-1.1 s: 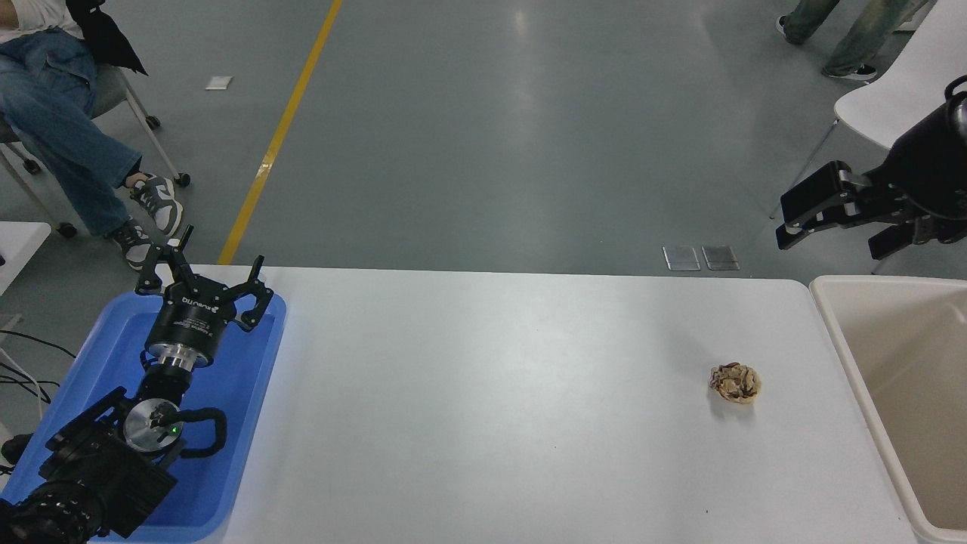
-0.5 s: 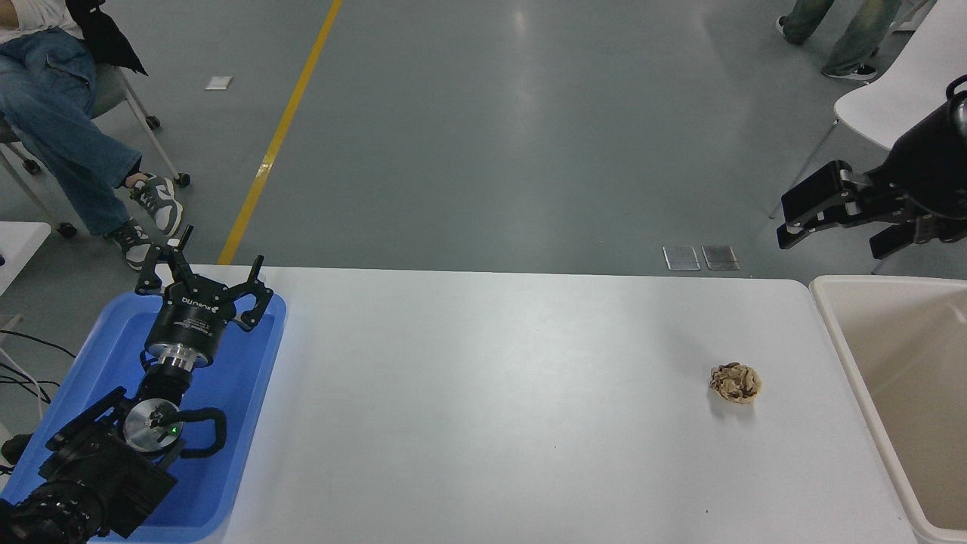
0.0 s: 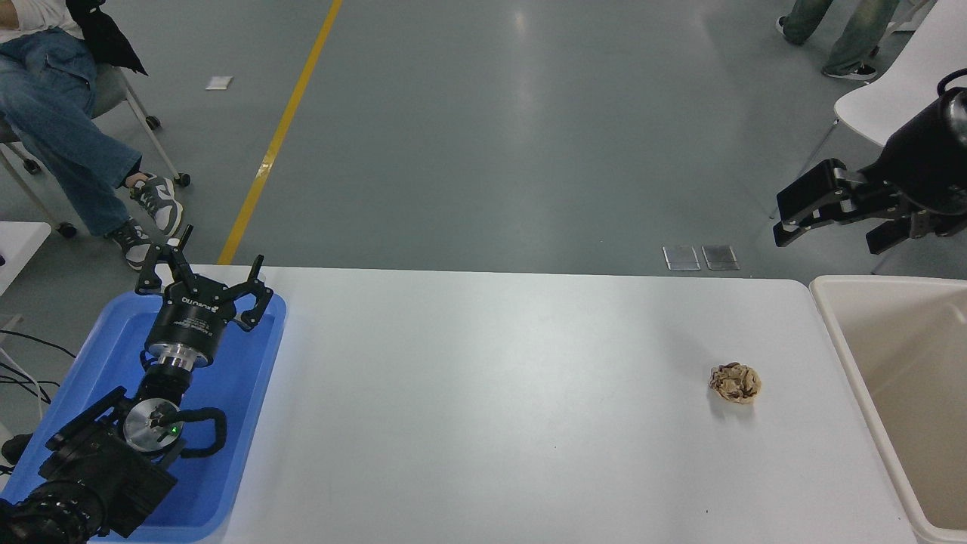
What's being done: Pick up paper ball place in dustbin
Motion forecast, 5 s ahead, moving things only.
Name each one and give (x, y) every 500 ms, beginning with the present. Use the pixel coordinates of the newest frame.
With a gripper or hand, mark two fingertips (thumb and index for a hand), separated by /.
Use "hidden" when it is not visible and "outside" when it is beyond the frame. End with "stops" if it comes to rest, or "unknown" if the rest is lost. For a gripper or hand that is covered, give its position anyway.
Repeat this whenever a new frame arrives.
crumpled brown paper ball: (736, 384) (736, 384) (736, 384) (736, 384) (736, 384) (736, 384) (736, 384) (736, 384) (715, 382) (753, 335) (808, 267)
robot's right gripper: (783, 237)/(870, 245) (790, 235)/(877, 244) (802, 205)/(890, 216) (790, 262)/(875, 269) (749, 309)/(822, 312) (717, 323)/(779, 325) (715, 358)/(775, 361) (713, 373)/(756, 376) (722, 381)/(722, 381) (752, 342)/(752, 342) (817, 254)/(817, 254)

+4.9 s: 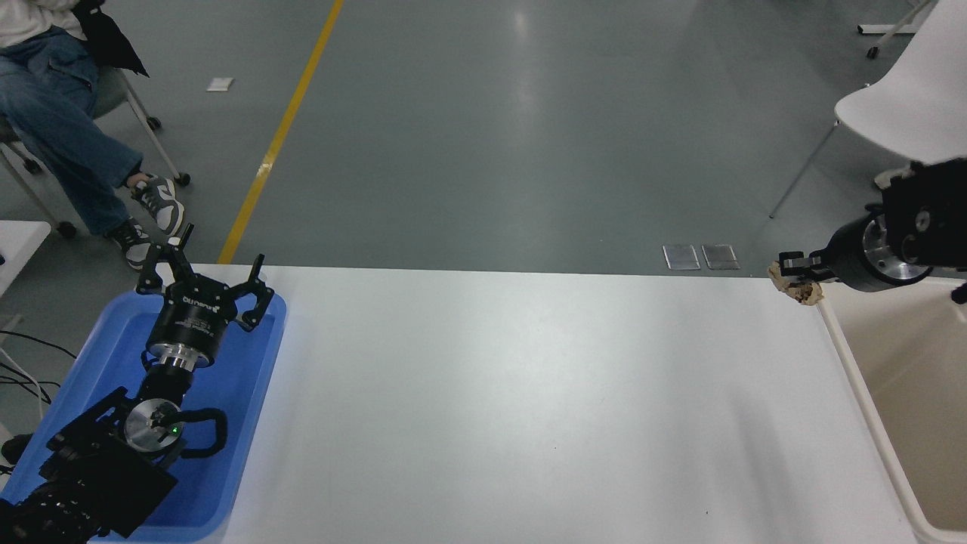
crumpled brown paper ball: (796, 283) (855, 203) (864, 199) (902, 206) (961, 227) hidden hidden (964, 370) hidden hidden hidden
white chair: (911, 118) (911, 118) (911, 118) (911, 113) (913, 119) (899, 125) (885, 128) (878, 130) stops
human hand on the right: outside outside outside (934, 20)/(919, 14) (919, 24)/(904, 20) (890, 37)/(877, 32) (877, 39)/(865, 33) (872, 40)/(860, 34) (873, 21)/(866, 23) outside outside
robot's right gripper: (804, 275)/(804, 275) (861, 198)/(861, 198) (875, 190)/(875, 190) (894, 198)/(894, 198) outside outside outside outside (946, 367)/outside (930, 273)/outside (884, 152)/(900, 206)

